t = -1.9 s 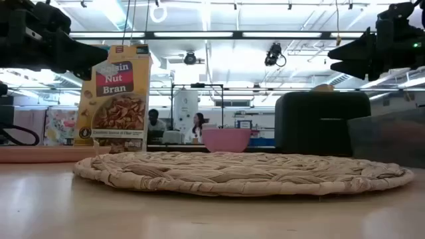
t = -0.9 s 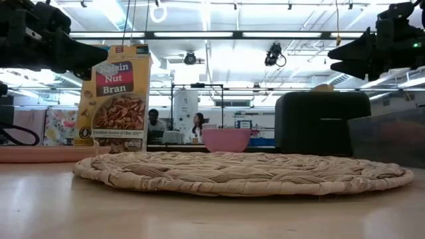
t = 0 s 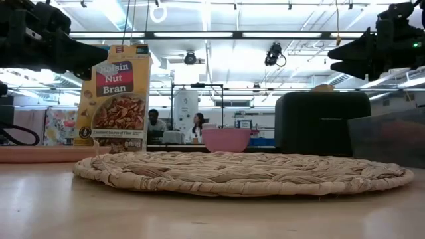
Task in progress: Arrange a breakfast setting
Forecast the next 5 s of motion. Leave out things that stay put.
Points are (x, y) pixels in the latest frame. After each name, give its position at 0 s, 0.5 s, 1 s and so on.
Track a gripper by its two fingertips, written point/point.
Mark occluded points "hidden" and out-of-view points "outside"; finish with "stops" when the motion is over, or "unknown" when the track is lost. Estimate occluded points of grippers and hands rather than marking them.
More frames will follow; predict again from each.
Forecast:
orange plate: (48, 154) (48, 154) (48, 154) (48, 154) (48, 154) (48, 154) (48, 154) (48, 154) (50, 147) (110, 106) (146, 97)
robot's left gripper: (109, 56)/(108, 54) (109, 36)/(107, 34) (130, 38)/(129, 35) (160, 57)/(161, 54) (116, 62)/(116, 62) (50, 103)/(55, 99) (53, 141)/(59, 139) (41, 157)/(39, 159) (36, 145)/(35, 145) (49, 31)/(44, 30) (69, 133)/(64, 134)
robot's right gripper: (325, 56)/(328, 67) (325, 56)/(328, 67) (325, 56)/(328, 67) (326, 49)/(328, 65) outside/(323, 29) outside outside outside/(255, 22) outside/(252, 1) outside/(277, 19) (317, 2)/(304, 30)

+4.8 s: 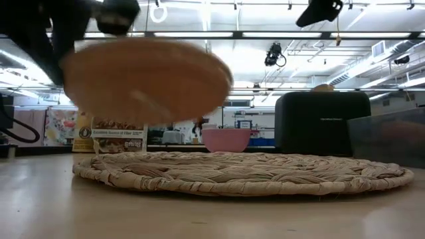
orange plate: (146, 82) (146, 119) (146, 149) stops
pink bowl: (226, 140) (226, 140) (226, 140) (226, 140) (227, 132) (227, 117) (228, 103) (237, 103) (249, 108) (253, 125) (254, 128)
robot's left gripper: (67, 89)/(64, 89) (69, 145)/(62, 146) (53, 97)/(11, 97) outside outside outside outside outside outside outside outside
robot's right gripper: outside/(299, 27) (316, 24)/(302, 47) (284, 37)/(280, 55) (233, 83)/(235, 84) (222, 132)/(225, 128) (225, 144)/(226, 143) (225, 112)/(225, 112) (246, 47)/(246, 47) (256, 111)/(256, 111) (263, 127)/(262, 127) (260, 81)/(252, 87)

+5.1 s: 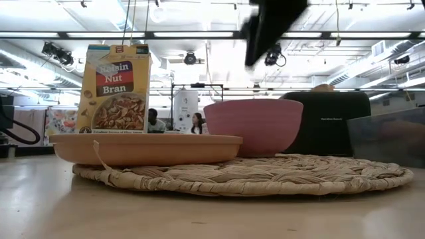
yellow Raisin Nut Bran cereal box: (114, 101) (114, 101) (114, 101) (114, 101) (112, 100) (108, 97) (131, 67) (136, 52) (142, 37) (149, 25) (159, 16)
robot's left gripper: outside outside (138, 13)/(147, 8) (138, 50)/(141, 47) (131, 62)/(129, 59) (131, 63)/(131, 63) (147, 24)/(147, 24) outside outside outside outside
robot's right gripper: (259, 45)/(249, 58) outside outside outside outside outside outside (221, 18)/(226, 30) (202, 29)/(205, 48) (188, 39)/(191, 58) (185, 36)/(188, 53)

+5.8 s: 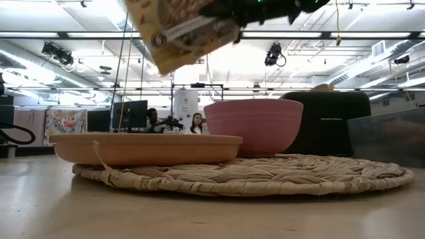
robot's right gripper: (204, 5)/(206, 18) outside outside outside outside outside outside outside outside outside outside

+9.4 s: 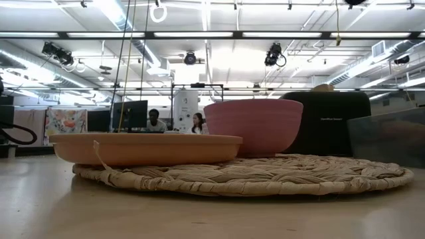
yellow Raisin Nut Bran cereal box: hidden hidden hidden hidden (377, 4) (345, 10) (342, 22) (339, 34) (340, 44) (339, 39) (337, 38)
robot's right gripper: outside outside outside outside outside outside/(377, 6) outside/(376, 18) (391, 2)/(371, 24) (389, 2)/(371, 24) (395, 0)/(374, 23) outside/(366, 21)

